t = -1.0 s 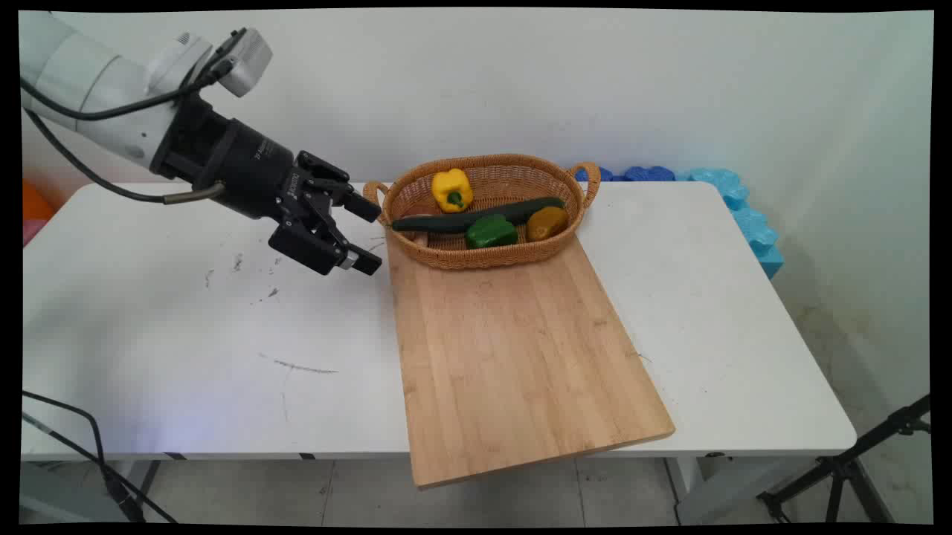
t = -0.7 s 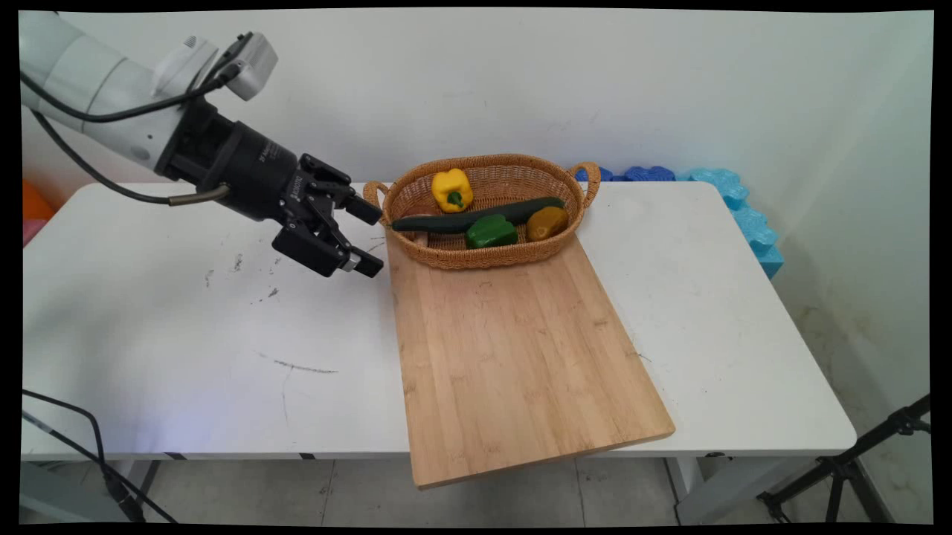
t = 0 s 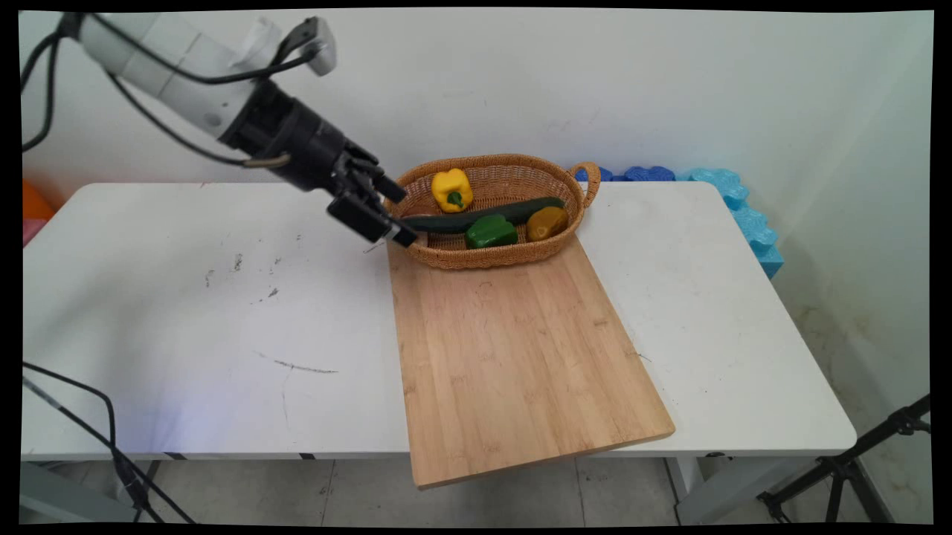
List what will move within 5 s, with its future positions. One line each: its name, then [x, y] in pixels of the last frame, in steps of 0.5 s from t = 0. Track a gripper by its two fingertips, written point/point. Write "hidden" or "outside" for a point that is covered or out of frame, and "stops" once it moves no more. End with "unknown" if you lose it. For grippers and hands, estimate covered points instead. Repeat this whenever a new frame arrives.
long dark green cucumber: [479, 217] [479, 217] [479, 217] [479, 217] [479, 217] [479, 217] [480, 217] [484, 218] [486, 210] [482, 176] [465, 184]
black two-finger gripper: [412, 241]/[403, 196] [440, 209]/[422, 172] [464, 195]/[443, 165] [486, 190]/[468, 165] [507, 198]/[494, 175] [517, 212]/[503, 186] [524, 221]/[512, 196] [524, 220]/[517, 201] [527, 208]/[521, 191] [527, 172]/[521, 155] [517, 180]/[511, 162]

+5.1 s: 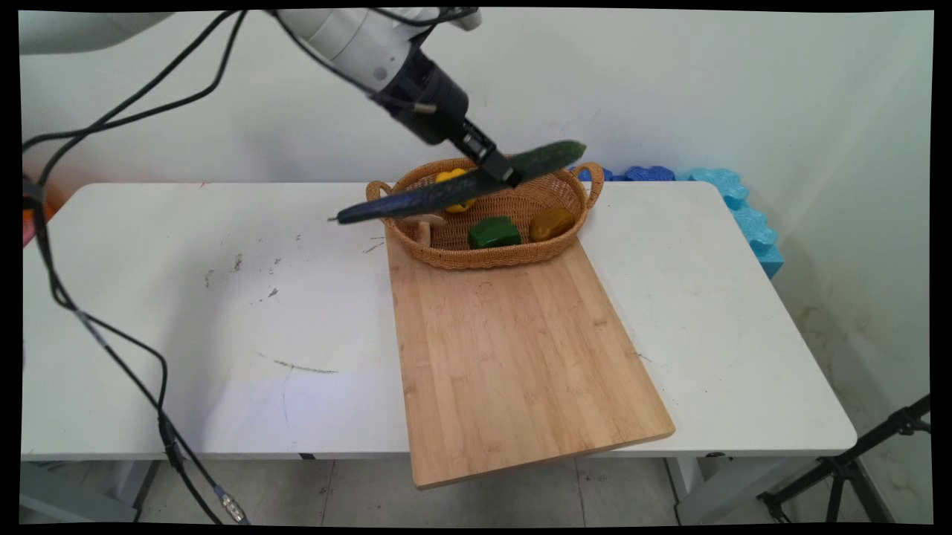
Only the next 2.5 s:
long dark green cucumber: [463, 186] [450, 260] [459, 287] [469, 312] [478, 319] [486, 324]
black two-finger gripper: [516, 181]/[510, 163] [506, 255]/[500, 235] [511, 286]/[505, 266] [517, 313]/[511, 294] [523, 320]/[518, 298] [530, 326]/[524, 300]

